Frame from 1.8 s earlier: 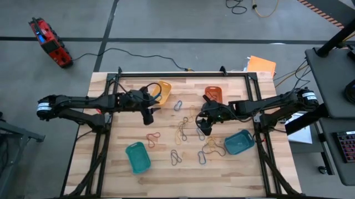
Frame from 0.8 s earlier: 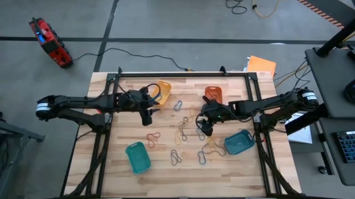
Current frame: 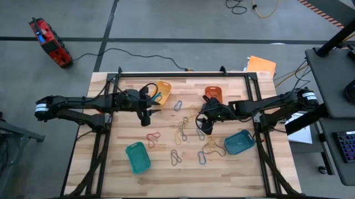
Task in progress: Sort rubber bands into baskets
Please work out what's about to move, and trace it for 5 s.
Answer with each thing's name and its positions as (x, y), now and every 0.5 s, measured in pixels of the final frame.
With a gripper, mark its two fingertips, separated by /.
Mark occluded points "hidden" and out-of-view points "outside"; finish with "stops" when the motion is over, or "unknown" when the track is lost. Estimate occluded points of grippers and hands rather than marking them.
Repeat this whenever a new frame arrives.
robot's left gripper: (160, 105)/(161, 110) (160, 106)/(160, 110) (160, 107)/(161, 111) (161, 113)/(161, 118) (147, 108)/(146, 113) (139, 105)/(139, 110) (136, 106)/(136, 111) (139, 108)/(140, 112) stops
robot's right gripper: (197, 119)/(199, 114) (197, 119)/(199, 113) (196, 119)/(198, 113) (196, 114)/(197, 108) (206, 108)/(207, 102) (212, 108)/(213, 102) (220, 110)/(221, 104) stops

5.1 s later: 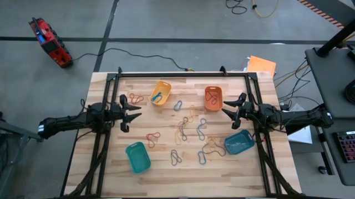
robot's left gripper: (141, 109)/(142, 113) (142, 109)/(142, 114) (142, 109)/(142, 114) (142, 109)/(142, 114) (140, 106)/(139, 111) (138, 104)/(138, 108) (146, 106)/(146, 110) (147, 111)/(147, 115) (149, 112)/(150, 115) (141, 115)/(142, 118) (140, 112)/(141, 114)
robot's right gripper: (221, 110)/(222, 104) (221, 110)/(222, 104) (221, 110)/(222, 104) (221, 110)/(222, 104) (221, 109)/(222, 104) (220, 107)/(221, 101) (214, 104)/(217, 99) (213, 108)/(215, 103) (210, 112)/(212, 107) stops

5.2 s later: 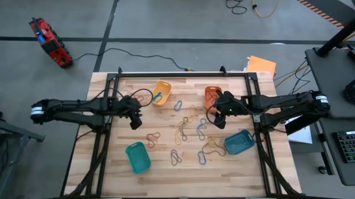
red rubber band: (136, 98) (136, 98) (136, 98) (136, 98) (136, 98) (136, 99) (138, 99) (139, 99) (141, 101) (143, 103) (146, 122)
robot's left gripper: (141, 112)/(142, 115) (140, 106)/(142, 108) (139, 103)/(141, 106) (136, 102)/(138, 105) (134, 100)/(136, 104) (135, 102)/(136, 104) (137, 104)/(137, 104) (137, 100)/(137, 100) (140, 101)/(140, 101) (141, 102)/(141, 102) (144, 118)/(144, 118)
robot's right gripper: (210, 113)/(212, 107) (210, 110)/(212, 104) (210, 109)/(213, 104) (210, 109)/(213, 104) (210, 109)/(213, 104) (210, 109)/(213, 104) (211, 110)/(213, 104) (211, 110)/(213, 104) (211, 110)/(213, 104) (207, 109)/(209, 103) (203, 113)/(205, 106)

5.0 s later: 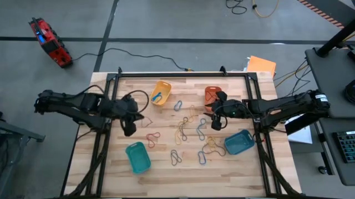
red rubber band: (146, 122) (146, 137) (158, 133) (166, 125) (173, 118) (178, 116) (196, 108) (211, 102) hidden hidden hidden
robot's left gripper: (144, 118)/(144, 118) (141, 134)/(141, 134) (155, 130)/(155, 130) (165, 122)/(165, 122) (170, 114)/(170, 114) (171, 113)/(171, 113) (166, 106)/(168, 112) (159, 100)/(161, 107) stops
robot's right gripper: (203, 113)/(205, 106) (204, 113)/(205, 107) (195, 116)/(195, 110) (184, 123)/(183, 115) (179, 120)/(180, 110) (174, 117)/(175, 113) (182, 110)/(182, 109) (203, 86)/(203, 86) (212, 90)/(212, 90) (218, 93)/(218, 93) (221, 93)/(221, 93)

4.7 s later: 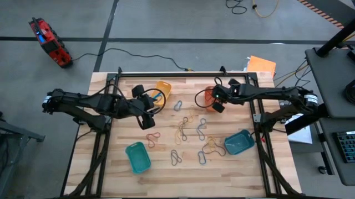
robot's left gripper: (157, 100)/(159, 107) (157, 100)/(159, 107) (157, 100)/(159, 107) (157, 102)/(159, 109) (157, 102)/(159, 109) (157, 104)/(159, 110) (157, 118)/(158, 124) (166, 121)/(166, 127) (164, 119)/(164, 125) (156, 114)/(156, 121) (152, 110)/(152, 117)
robot's right gripper: (221, 94)/(221, 94) (215, 92)/(215, 92) (211, 94)/(211, 94) (210, 96)/(210, 96) (213, 97)/(215, 94) (207, 99)/(210, 95) (201, 118)/(203, 113) (200, 125)/(201, 121) (191, 129)/(193, 124) (185, 134)/(188, 129) (183, 136)/(186, 131)

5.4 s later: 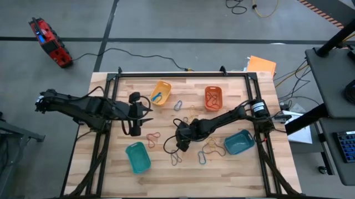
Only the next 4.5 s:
robot's left gripper: (153, 111)/(153, 118) (153, 111)/(153, 118) (153, 111)/(153, 118) (153, 111)/(153, 118) (153, 111)/(153, 118) (151, 104)/(153, 111) stops
robot's right gripper: (183, 139)/(186, 134) (185, 135)/(185, 135) (188, 130)/(188, 130) (203, 132)/(203, 132) (223, 135)/(223, 135) (239, 134)/(239, 134) (239, 136)/(239, 136) (241, 136)/(241, 136) (247, 149)/(247, 149) (247, 146)/(248, 146)

